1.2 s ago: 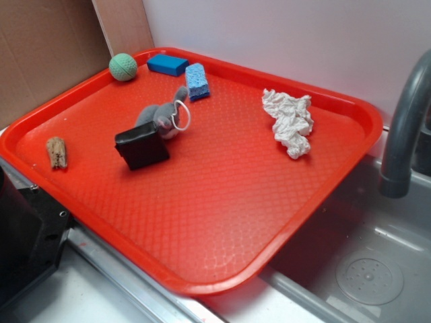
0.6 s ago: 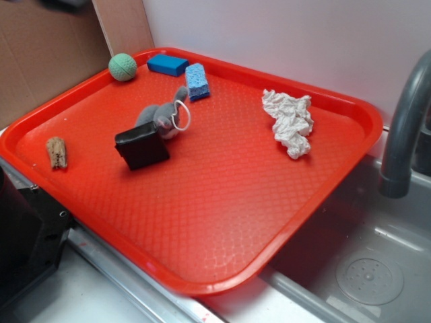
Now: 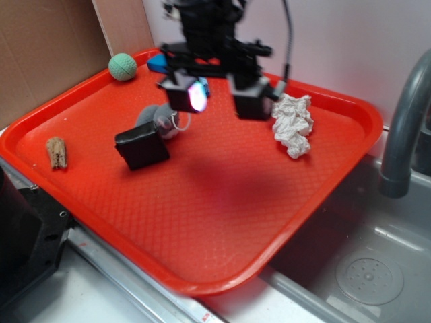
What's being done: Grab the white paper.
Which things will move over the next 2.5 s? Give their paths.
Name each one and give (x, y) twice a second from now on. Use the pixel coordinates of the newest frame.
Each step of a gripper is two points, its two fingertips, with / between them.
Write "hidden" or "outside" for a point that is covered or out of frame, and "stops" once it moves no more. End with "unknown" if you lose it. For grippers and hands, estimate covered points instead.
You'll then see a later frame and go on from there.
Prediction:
crumpled white paper: (290, 121) (291, 120) (291, 119) (249, 102) (179, 74) (124, 51)
robot's right gripper: (198, 120)/(253, 126) (263, 146)/(318, 161) (276, 124)/(328, 134) (281, 133)/(309, 138) (205, 85)/(219, 88) (118, 30)/(131, 33)

